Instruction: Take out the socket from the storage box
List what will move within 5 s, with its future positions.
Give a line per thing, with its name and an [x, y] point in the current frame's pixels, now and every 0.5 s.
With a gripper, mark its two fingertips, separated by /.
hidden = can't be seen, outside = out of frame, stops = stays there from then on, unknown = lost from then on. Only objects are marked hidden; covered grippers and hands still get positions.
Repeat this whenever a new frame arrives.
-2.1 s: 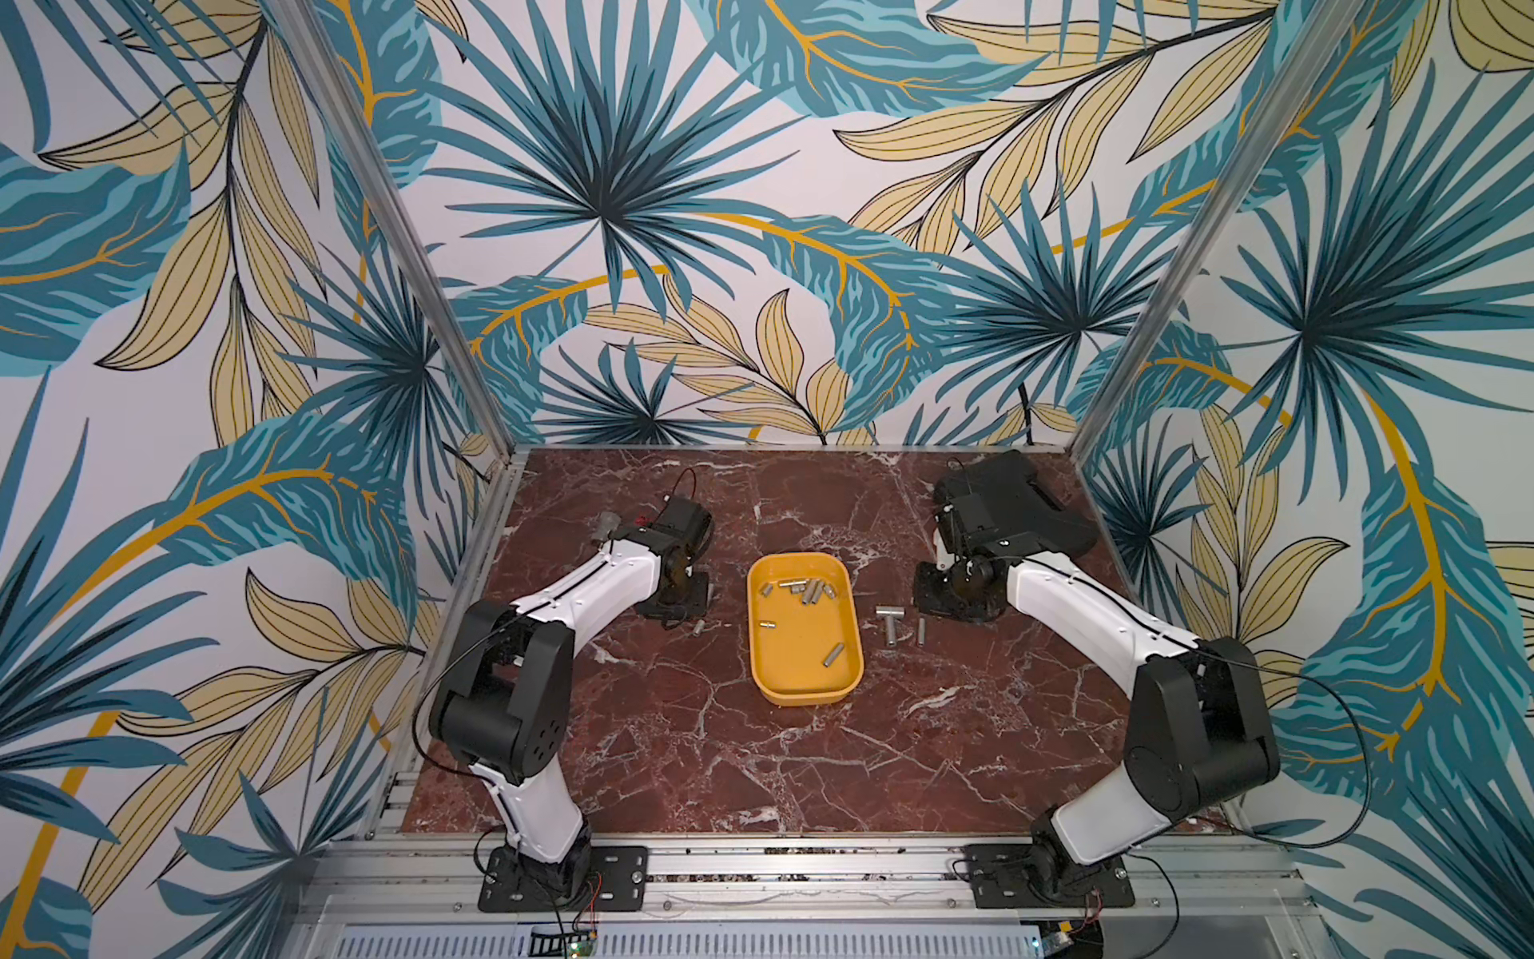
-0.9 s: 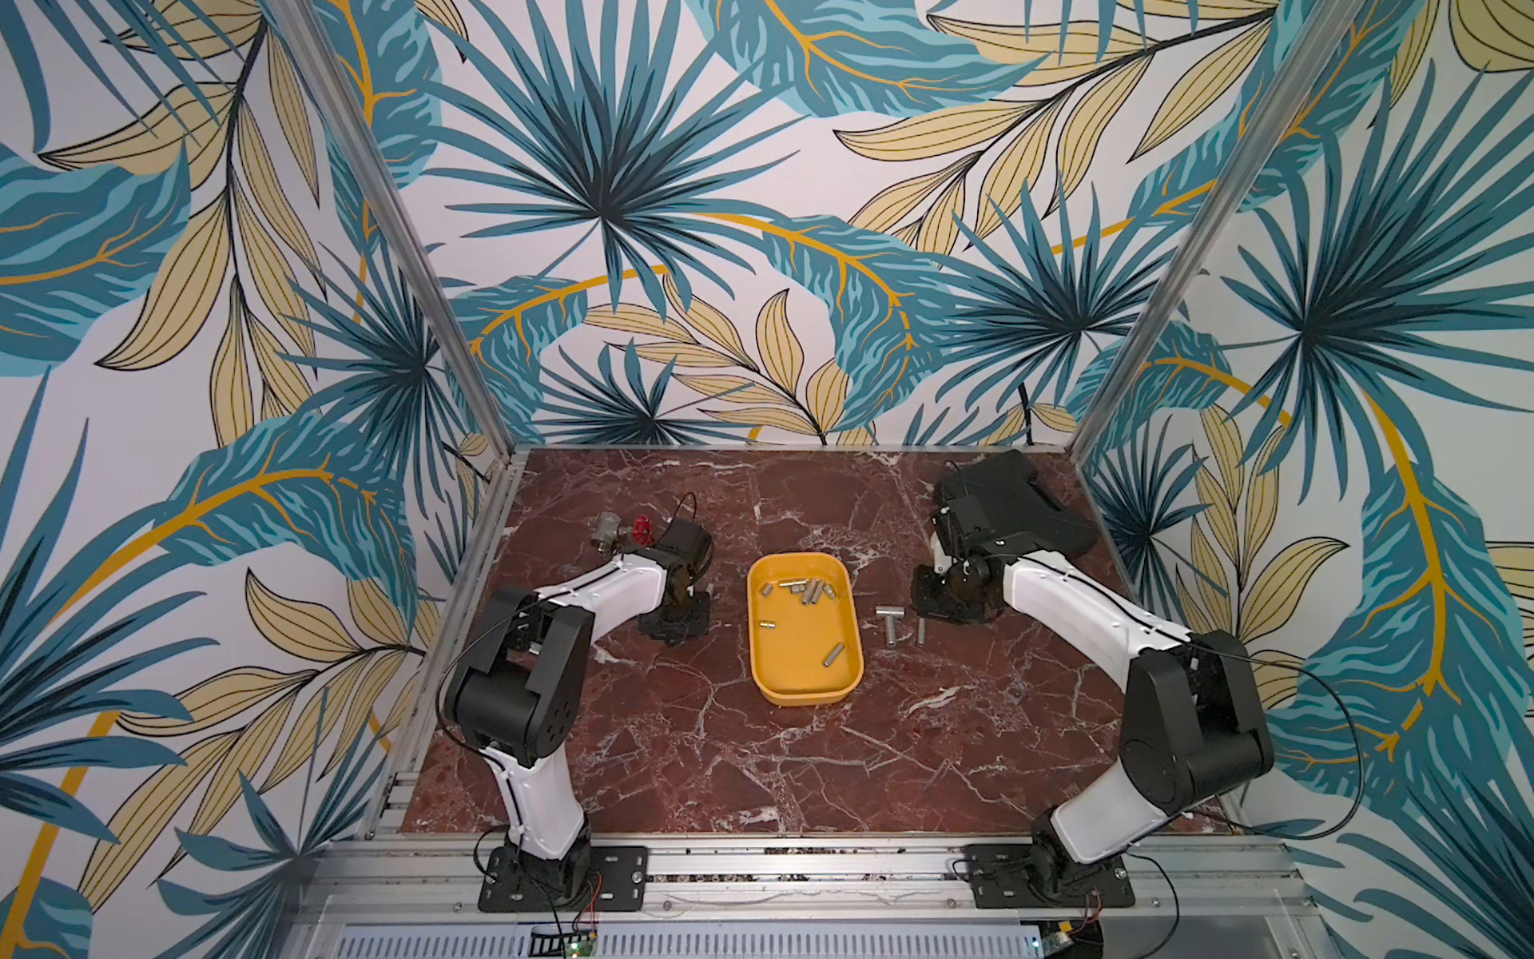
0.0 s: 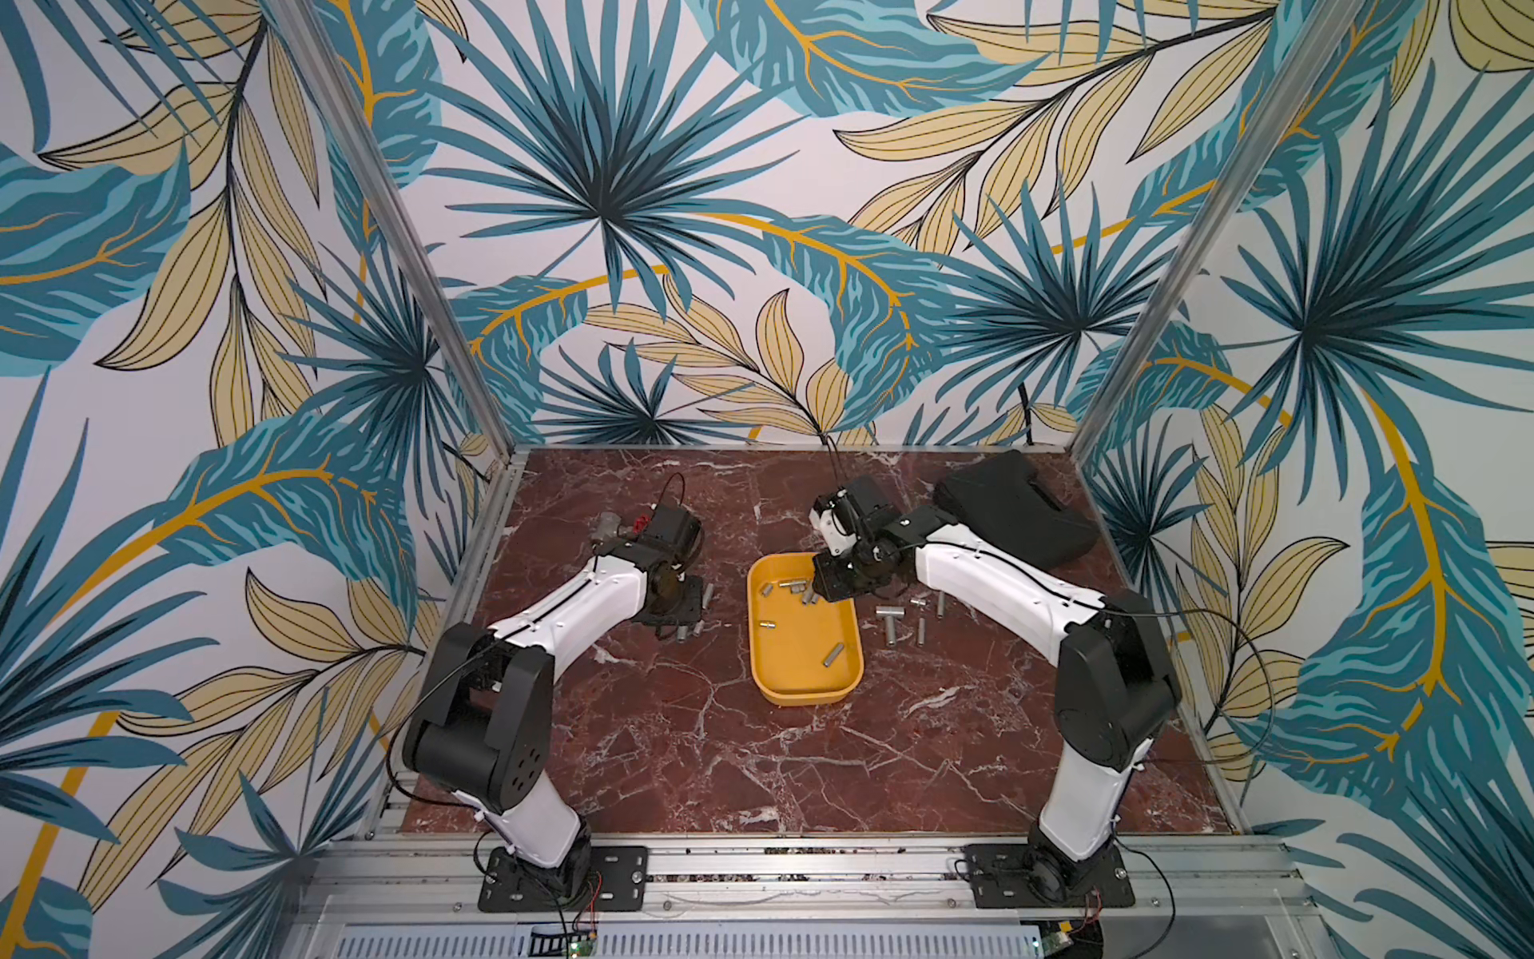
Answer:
robot's left gripper: [667, 613]/[686, 612] [665, 611]/[686, 611] [665, 611]/[686, 611] [665, 611]/[686, 611] [666, 610]/[687, 609] [669, 610]/[690, 610] [673, 606]/[694, 605] [689, 592]/[710, 592] [723, 589]/[746, 591] [746, 590]/[768, 593] [752, 593]/[775, 596]
robot's right gripper: [816, 589]/[830, 586] [771, 623]/[784, 616] [765, 625]/[779, 617] [765, 624]/[772, 620] [765, 622]/[769, 620] [772, 621]/[776, 620] [827, 578]/[831, 578] [935, 618]/[940, 619] [945, 633]/[949, 634] stops

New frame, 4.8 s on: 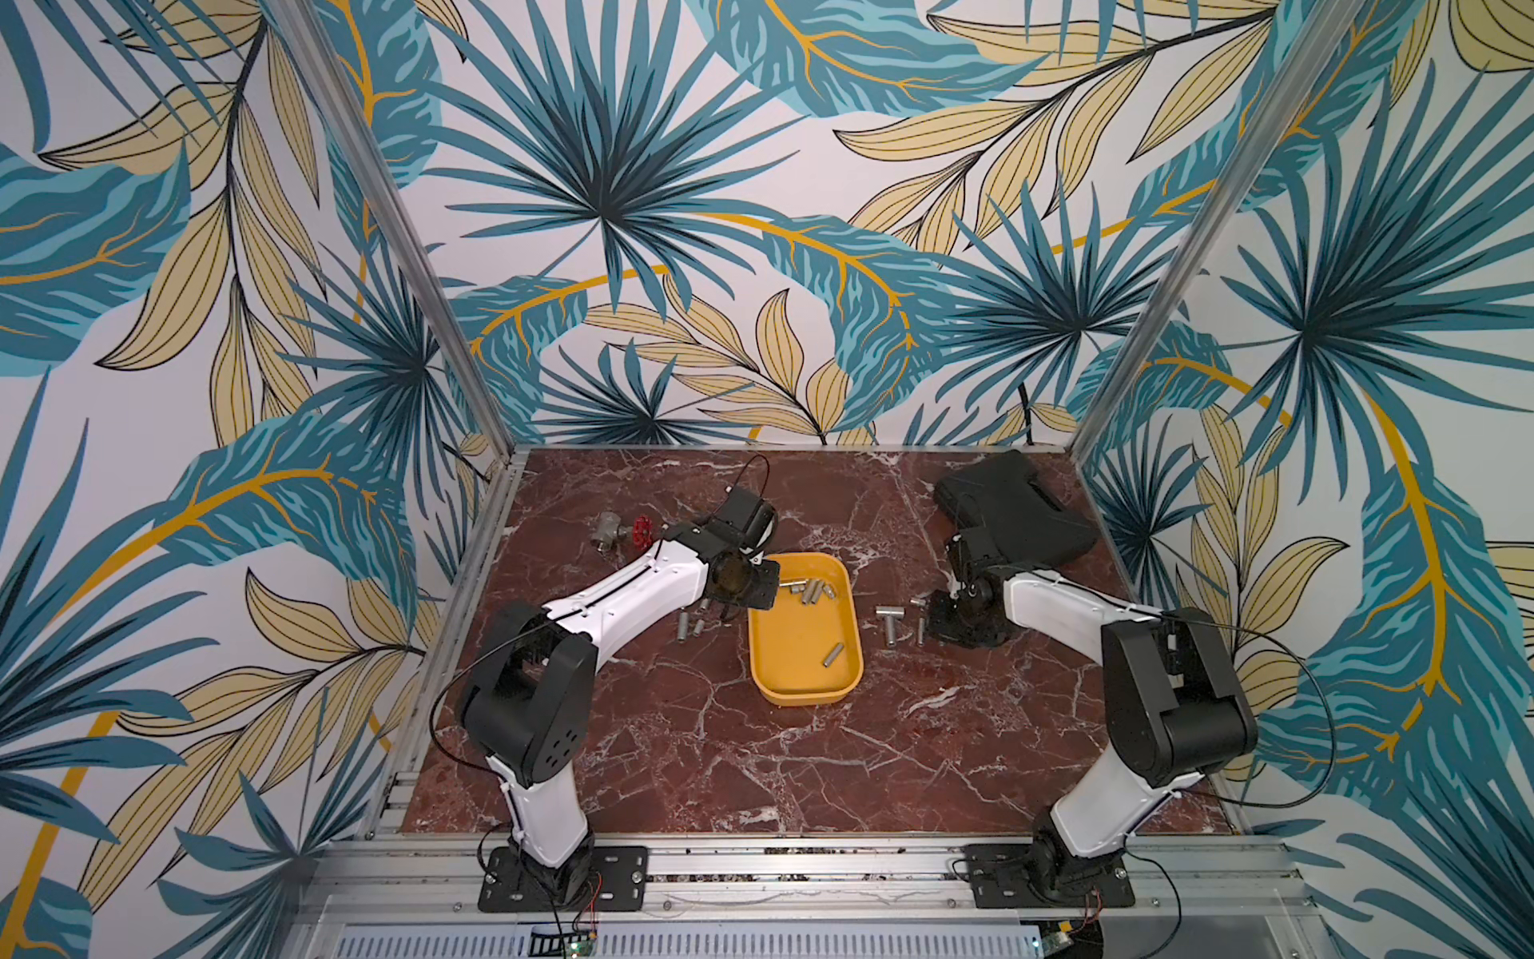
robot's left gripper: [751, 592]/[773, 595] [755, 595]/[778, 599] [782, 588]/[804, 593] [801, 596]/[817, 601] [802, 594]/[817, 600] [805, 595]/[814, 599] [802, 596]/[814, 601] [804, 595]/[812, 598] [750, 559]/[759, 560] [657, 611]/[666, 610] [660, 631]/[668, 630]
robot's right gripper: [940, 631]/[947, 633] [938, 629]/[949, 633] [946, 602]/[957, 605] stops

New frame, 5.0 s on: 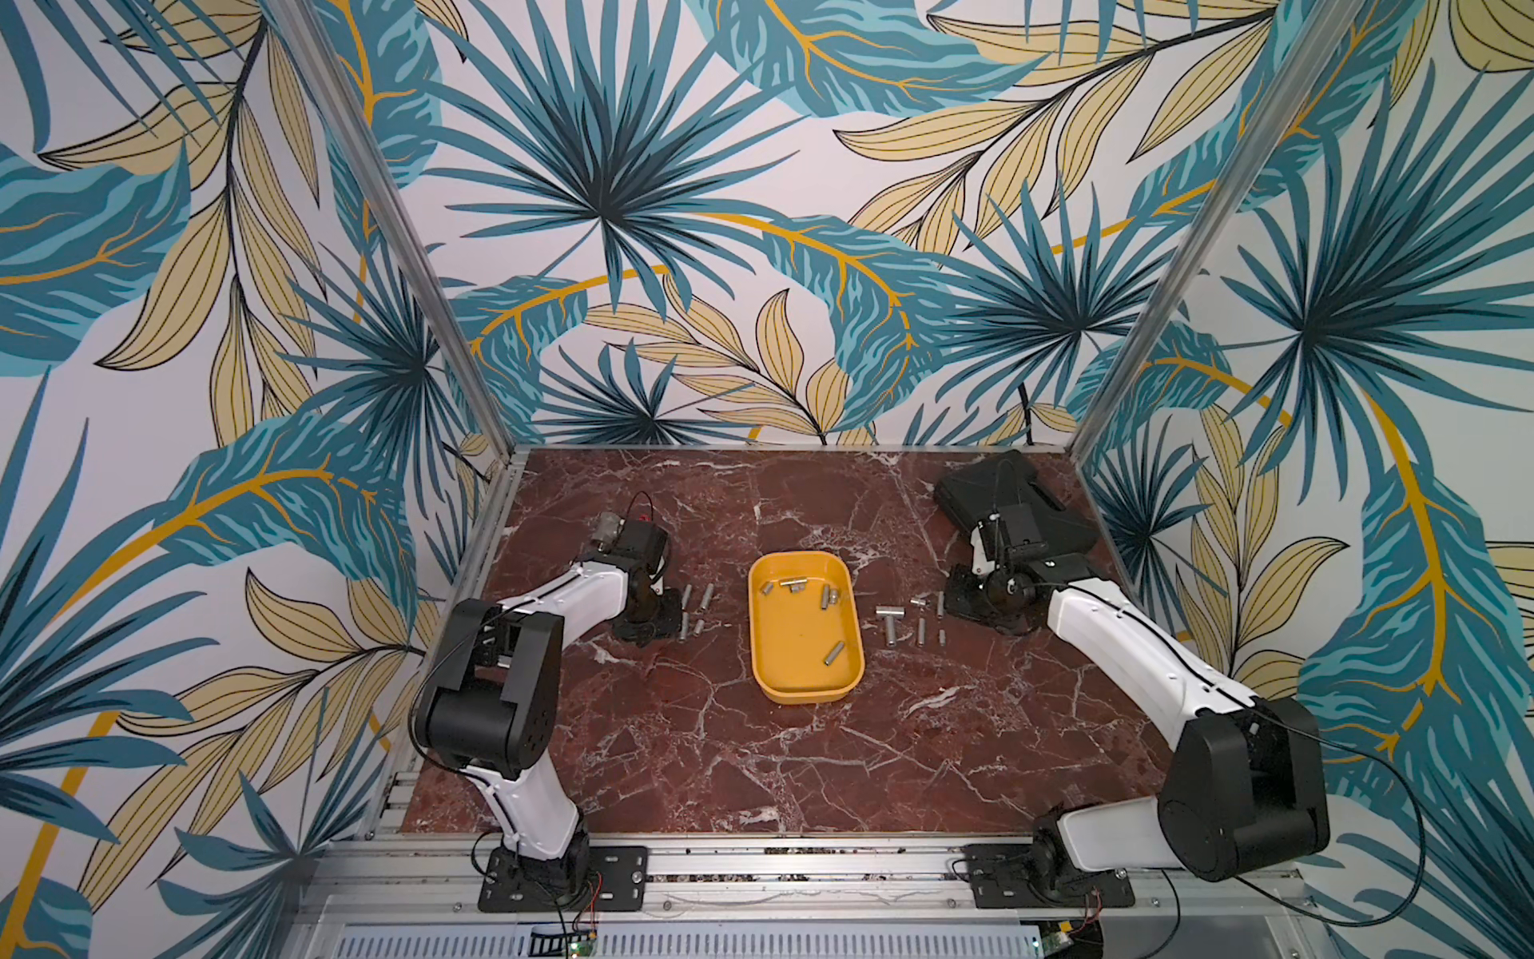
robot's left gripper: [660, 631]/[668, 630] [656, 631]/[671, 629] [643, 619]/[663, 616] [641, 602]/[662, 599] [644, 603]/[665, 600] [645, 608]/[666, 605] stops
robot's right gripper: [947, 600]/[958, 603] [947, 600]/[958, 604] [915, 576]/[927, 577] [820, 595]/[835, 593] [820, 605]/[833, 605] [820, 606]/[831, 606] [819, 602]/[824, 602] [826, 580]/[831, 579] [901, 643]/[906, 643] [921, 684]/[926, 685] [916, 682]/[922, 683]

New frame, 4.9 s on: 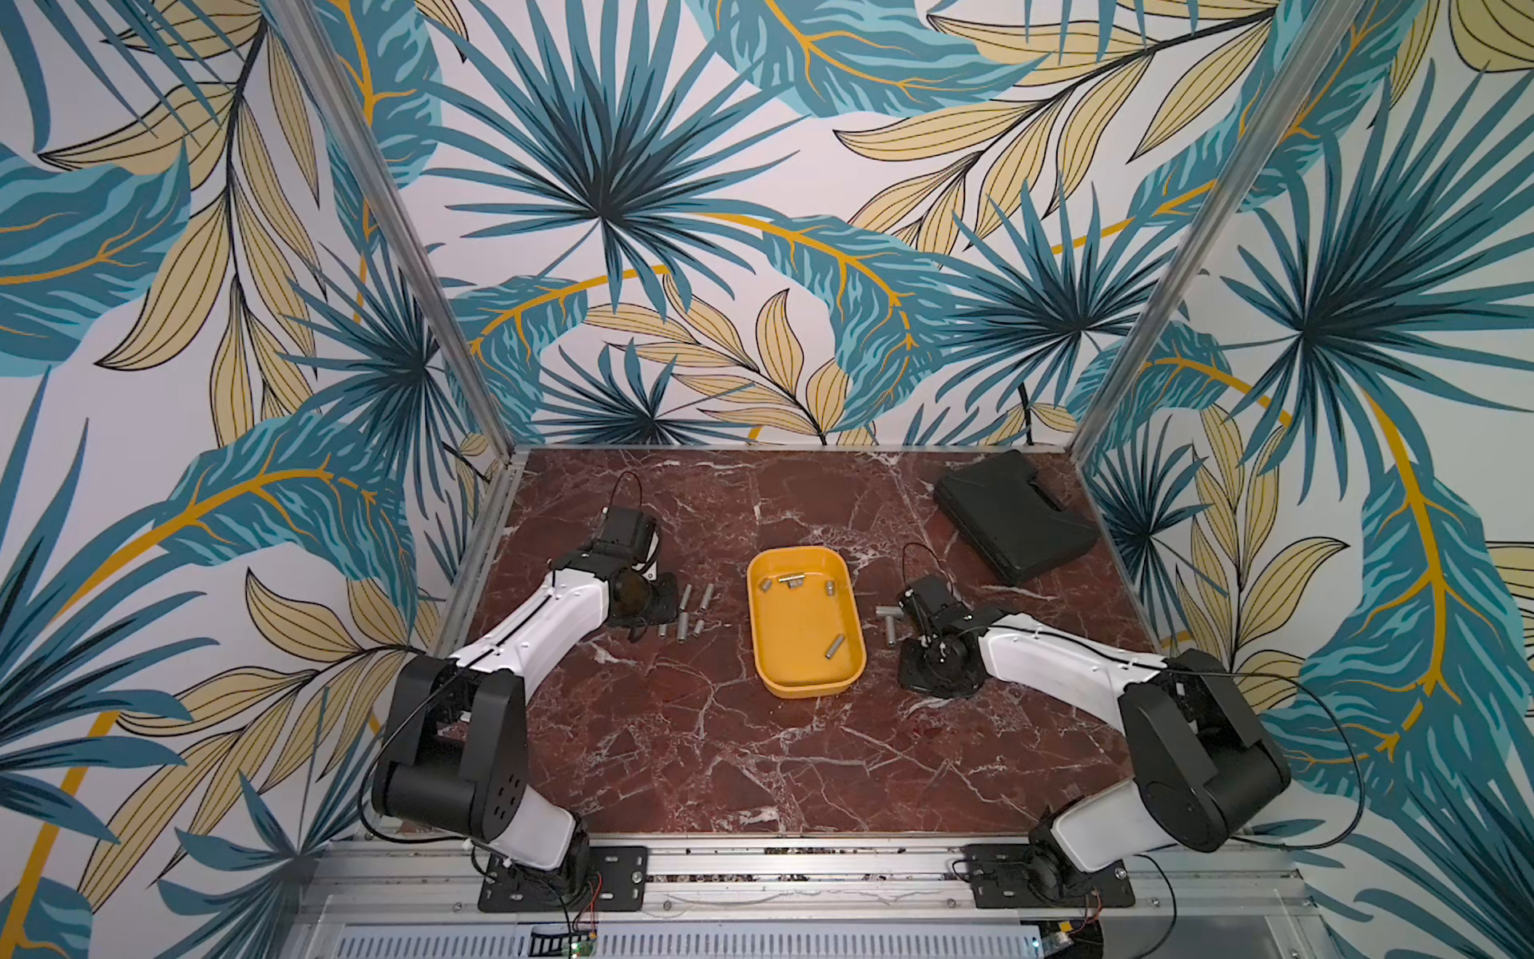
robot's left gripper: [653, 612]/[674, 608] [653, 612]/[676, 609] [665, 598]/[689, 596] [746, 575]/[769, 579] [785, 590]/[806, 597] [790, 575]/[809, 584] [797, 577]/[809, 584] [798, 587]/[810, 593] [800, 584]/[809, 588] [687, 564]/[698, 565] [657, 647]/[667, 646]
robot's right gripper: [917, 681]/[922, 683] [914, 681]/[923, 683] [920, 673]/[932, 676] [930, 629]/[943, 632] stops

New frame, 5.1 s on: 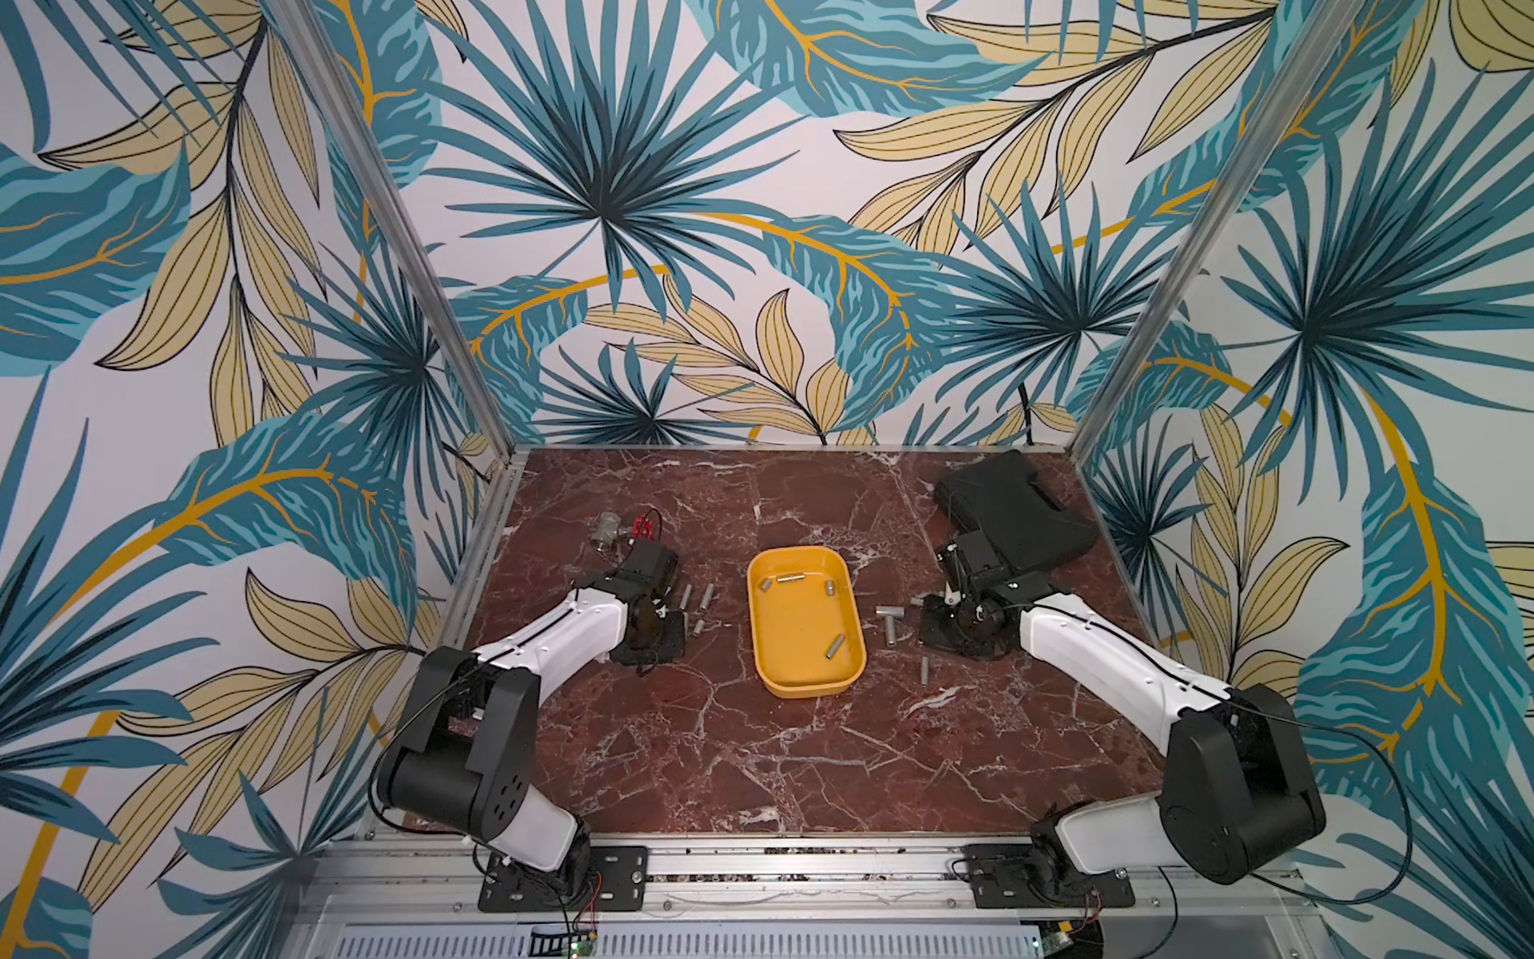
robot's left gripper: [657, 653]/[667, 652] [658, 661]/[669, 660] [656, 663]/[671, 661] [649, 636]/[670, 633] [642, 608]/[666, 605] [637, 603]/[661, 600] [636, 609]/[660, 605] [636, 612]/[660, 608] [640, 611]/[664, 607] [653, 618]/[676, 614] [659, 620]/[681, 616]
robot's right gripper: [927, 634]/[938, 637] [927, 634]/[938, 637] [925, 633]/[939, 637] [877, 587]/[896, 587] [804, 581]/[817, 573] [793, 573]/[804, 563] [785, 578]/[795, 567] [785, 589]/[789, 586] [818, 563]/[822, 561] [892, 639]/[898, 638] [899, 664]/[904, 665]

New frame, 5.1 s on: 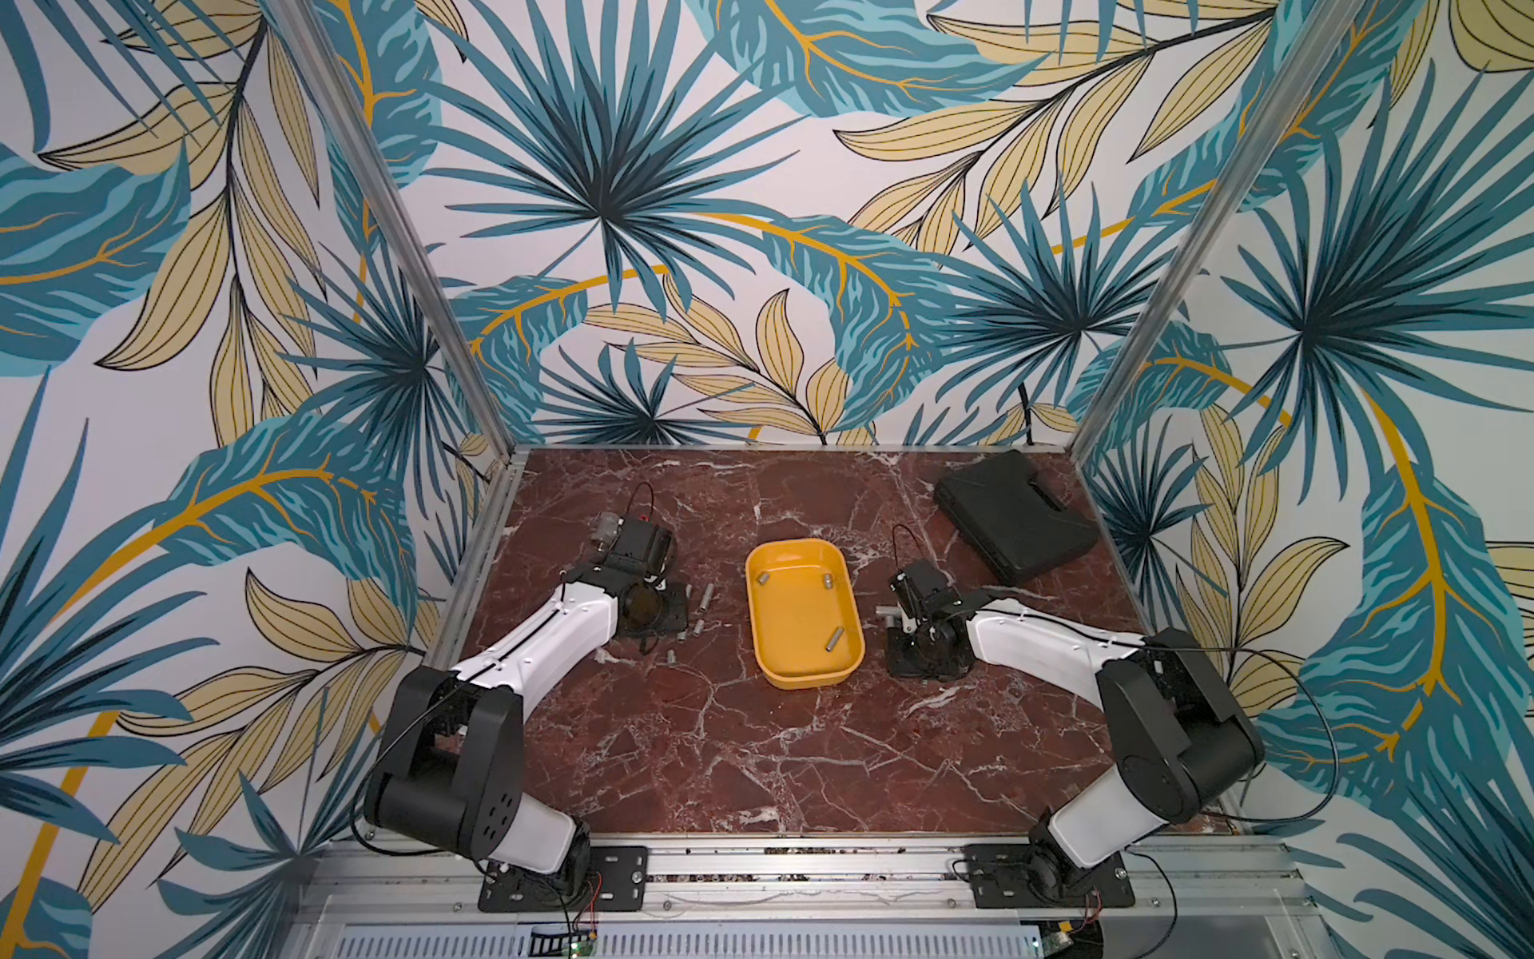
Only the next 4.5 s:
robot's left gripper: [659, 620]/[681, 616] [666, 613]/[689, 610] [723, 581]/[746, 583] [792, 576]/[813, 581] [811, 573]/[831, 578] [820, 579]/[838, 584] [819, 579]/[827, 582] [805, 561]/[814, 564] [705, 619]/[715, 620] [691, 648]/[700, 648]
robot's right gripper: [898, 665]/[904, 665] [896, 666]/[908, 666] [897, 622]/[911, 622] [904, 617]/[918, 618] [913, 621]/[927, 622] [915, 624]/[930, 626] [914, 626]/[928, 627] stops

